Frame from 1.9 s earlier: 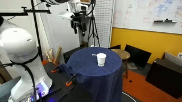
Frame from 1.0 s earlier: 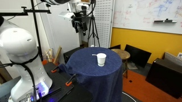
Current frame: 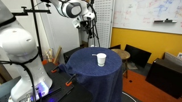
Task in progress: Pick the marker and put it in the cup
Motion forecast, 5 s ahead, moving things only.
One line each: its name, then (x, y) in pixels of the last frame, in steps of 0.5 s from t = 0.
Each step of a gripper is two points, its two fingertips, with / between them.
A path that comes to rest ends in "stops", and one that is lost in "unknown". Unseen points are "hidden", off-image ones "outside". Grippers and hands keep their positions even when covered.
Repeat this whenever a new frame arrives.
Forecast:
gripper: (91, 38)/(88, 34) (94, 39)/(92, 35) (97, 39)/(95, 34) (98, 42)/(98, 36) (95, 44)/(96, 39) (95, 48)/(96, 43) (97, 51)/(97, 47) (97, 53)/(98, 48) (98, 54)/(99, 50) (98, 55)/(99, 52) (98, 55)/(99, 52)

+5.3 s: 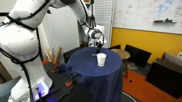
black and grey marker: (97, 55) (97, 55) (97, 55) (97, 54) (98, 53) (99, 50) (100, 47) (102, 44) (102, 43) (101, 44) (103, 46)
gripper: (98, 56)/(99, 53) (98, 56)/(99, 53) (98, 56)/(99, 54) (99, 55)/(99, 55) (99, 55)/(99, 54) (100, 50)/(100, 50) (102, 47)/(102, 47) (103, 44)/(104, 44) (103, 43)/(103, 42) (102, 44)/(102, 43) (104, 46)/(105, 46)

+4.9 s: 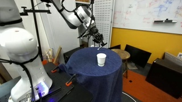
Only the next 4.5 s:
black and grey marker: (102, 46) (104, 47) (105, 49) (106, 49) (105, 50) (104, 52) (101, 57) (100, 59) stops
gripper: (103, 46)/(104, 45) (105, 47)/(106, 46) (105, 48)/(105, 48) (107, 48)/(107, 48) (106, 49)/(107, 49) (105, 51)/(105, 50) (103, 51)/(106, 49) (103, 49)/(106, 47) (103, 46)/(107, 44) unknown

